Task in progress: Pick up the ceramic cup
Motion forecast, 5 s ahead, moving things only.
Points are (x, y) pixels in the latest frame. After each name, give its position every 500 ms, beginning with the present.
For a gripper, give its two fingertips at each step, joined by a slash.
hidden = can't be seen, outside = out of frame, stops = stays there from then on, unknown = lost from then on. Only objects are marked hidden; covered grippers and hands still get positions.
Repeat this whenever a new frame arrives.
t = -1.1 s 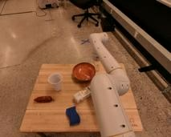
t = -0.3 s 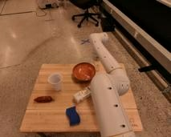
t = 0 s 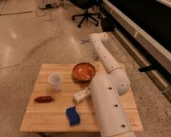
translucent white cup: (56, 81) (56, 81) (56, 81) (56, 81) (56, 81) (56, 81) (56, 81) (56, 81) (56, 81) (56, 81) (59, 79)
robot's right gripper: (96, 71)/(92, 61) (96, 71)/(92, 61) (96, 71)/(92, 61) (92, 70)/(86, 60) (82, 77)/(72, 66) (77, 89)/(65, 78) (75, 87)/(62, 76) (73, 85)/(60, 75) (70, 87)/(56, 78) (69, 88)/(57, 80) (64, 83)/(60, 81)

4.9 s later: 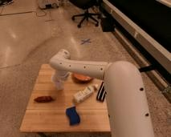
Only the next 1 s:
translucent white cup: (59, 80) (59, 76) (61, 72)
robot's right gripper: (65, 85)/(60, 81) (64, 80)/(61, 77) (66, 76)/(63, 74)

